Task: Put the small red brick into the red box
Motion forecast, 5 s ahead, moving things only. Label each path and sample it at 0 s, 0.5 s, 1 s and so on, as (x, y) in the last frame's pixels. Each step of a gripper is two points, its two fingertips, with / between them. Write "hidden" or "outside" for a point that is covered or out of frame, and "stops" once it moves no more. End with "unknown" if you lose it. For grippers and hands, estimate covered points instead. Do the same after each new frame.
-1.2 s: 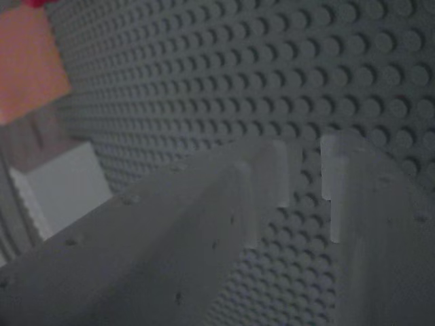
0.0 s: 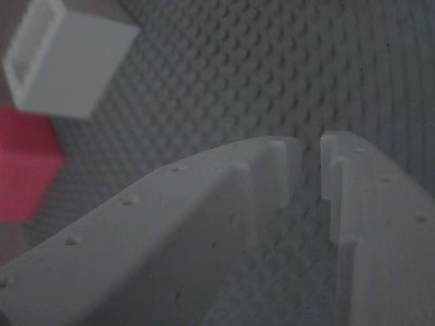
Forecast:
small red brick: hidden (270, 86) (261, 88) (250, 91) (255, 104) (272, 125) (285, 141) (285, 141) hidden hidden hidden
white robot gripper: (296, 141)/(326, 137) (168, 136)/(326, 137) (136, 135)/(326, 137) (128, 136)/(326, 137) (154, 136)/(326, 137) (205, 137)/(327, 137) (245, 137)/(327, 137) (242, 137)/(327, 137) (228, 136)/(327, 137) (214, 135)/(326, 137) (239, 137)/(326, 137)

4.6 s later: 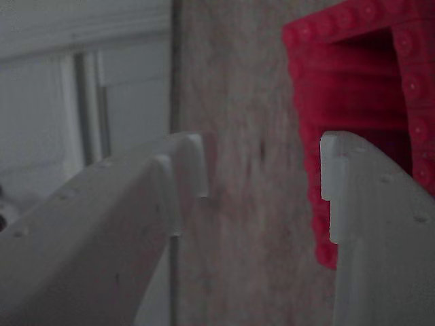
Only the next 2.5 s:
white robot gripper: (211, 135)/(326, 137) (246, 138)/(326, 137) (282, 140)/(326, 137) (296, 141)/(326, 137) stops

